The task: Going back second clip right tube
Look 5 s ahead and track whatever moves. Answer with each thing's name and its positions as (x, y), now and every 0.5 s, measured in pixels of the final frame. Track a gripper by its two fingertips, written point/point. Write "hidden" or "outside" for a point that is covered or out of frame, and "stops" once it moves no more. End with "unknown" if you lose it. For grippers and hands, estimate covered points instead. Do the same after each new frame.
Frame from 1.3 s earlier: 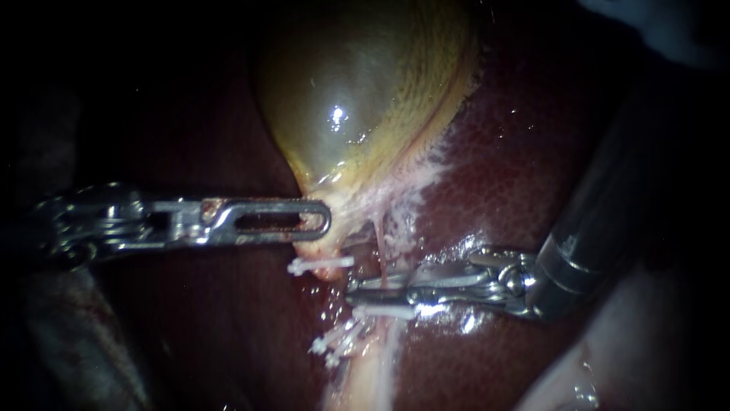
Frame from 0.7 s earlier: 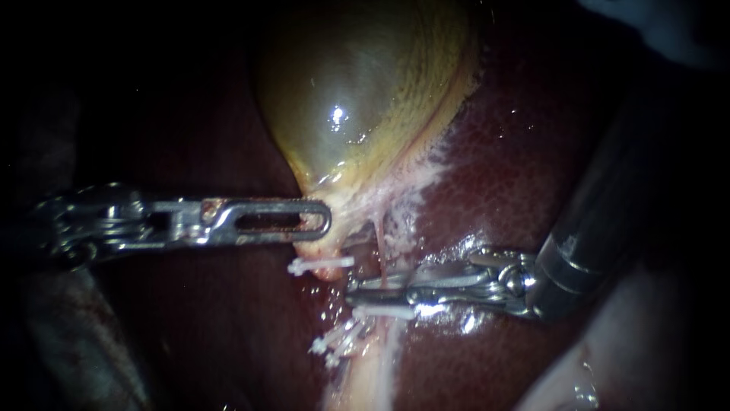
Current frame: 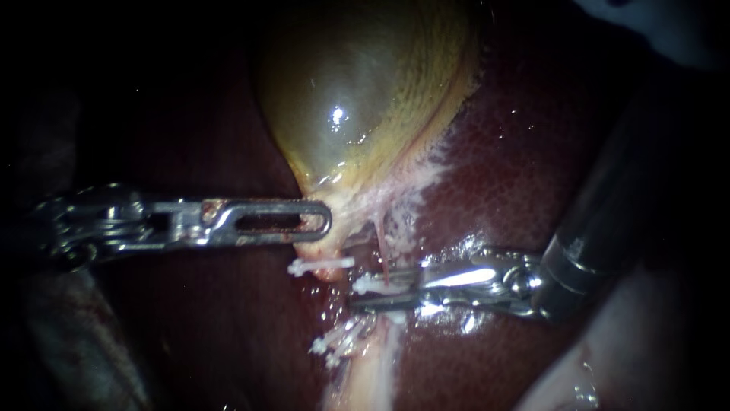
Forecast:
white surgical clip: (321, 265) (321, 265) (321, 265) (321, 265) (321, 265) (321, 265) (321, 265) (324, 265) (330, 265) (336, 265) (341, 269)
left gripper: (331, 219)/(326, 225) (331, 219)/(326, 225) (331, 219)/(326, 225) (331, 219)/(326, 225) (331, 219)/(326, 225) (331, 219)/(326, 225) (331, 219)/(326, 225) (334, 219)/(330, 225) (341, 219)/(336, 224) (347, 218)/(342, 224) (349, 225)/(344, 229)
right gripper: (359, 275)/(349, 304) (364, 268)/(353, 302) (366, 261)/(354, 301) (362, 261)/(350, 301) (364, 261)/(353, 302) (364, 261)/(352, 303) (378, 255)/(371, 298) (413, 240)/(408, 286) (452, 224)/(447, 273) (492, 208)/(486, 260) (453, 210)/(445, 264)

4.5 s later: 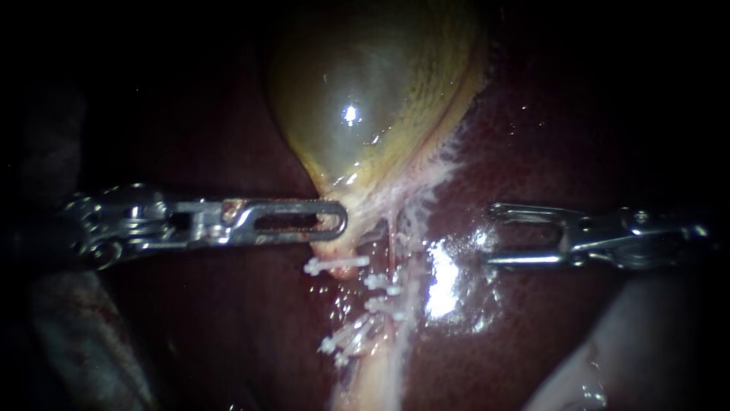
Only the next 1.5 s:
white surgical clip: (336, 265) (341, 269) (350, 268) (352, 266)
right gripper: (492, 208)/(486, 260) (453, 210)/(445, 264) (447, 213)/(437, 266) (447, 215)/(437, 266)

